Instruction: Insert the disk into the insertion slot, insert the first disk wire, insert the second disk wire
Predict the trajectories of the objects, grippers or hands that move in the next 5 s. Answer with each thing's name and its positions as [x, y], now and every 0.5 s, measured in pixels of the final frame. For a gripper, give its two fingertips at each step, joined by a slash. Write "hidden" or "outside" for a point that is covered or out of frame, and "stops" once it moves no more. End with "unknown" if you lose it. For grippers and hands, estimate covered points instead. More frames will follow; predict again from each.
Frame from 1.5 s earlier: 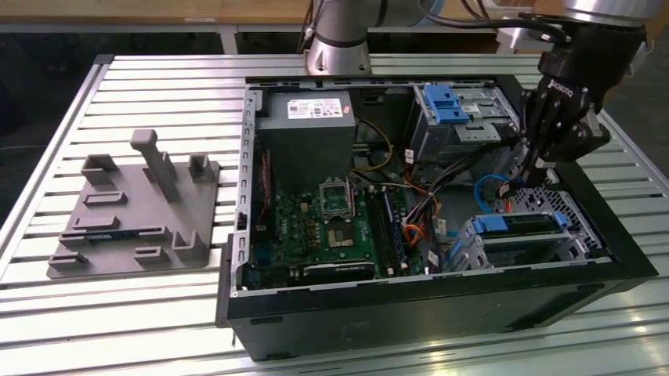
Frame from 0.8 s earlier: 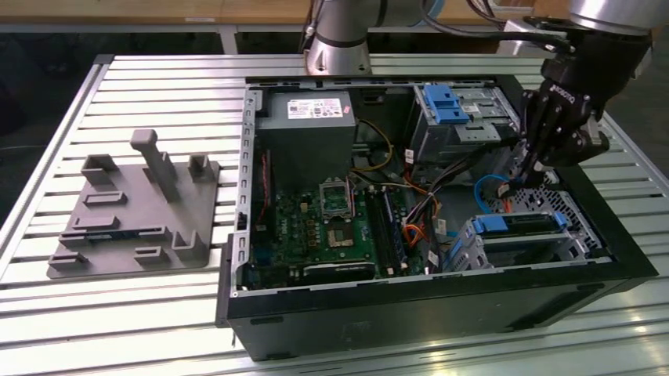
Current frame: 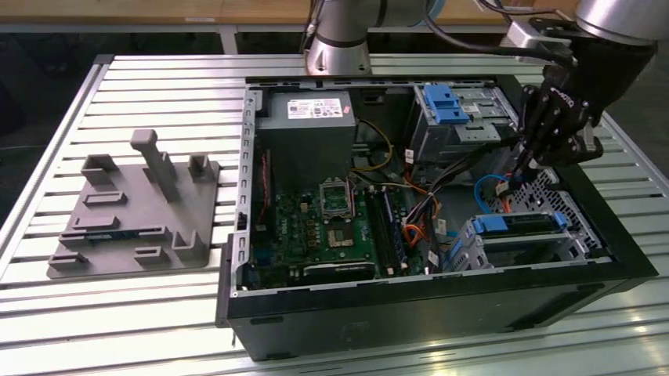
black disk wire connector: [512, 184] [512, 184] [512, 184] [512, 184] [512, 184] [512, 184] [513, 185] [514, 187] [518, 191] [521, 196] [524, 201]
gripper: [519, 177]/[521, 180] [519, 177]/[521, 181] [520, 180]/[522, 183] [521, 180]/[523, 184] [521, 180]/[523, 184] [522, 181]/[524, 184] [522, 178]/[524, 182] [526, 184]/[528, 188] [531, 193]/[533, 197] [536, 201]/[538, 205] [538, 204]/[541, 209]

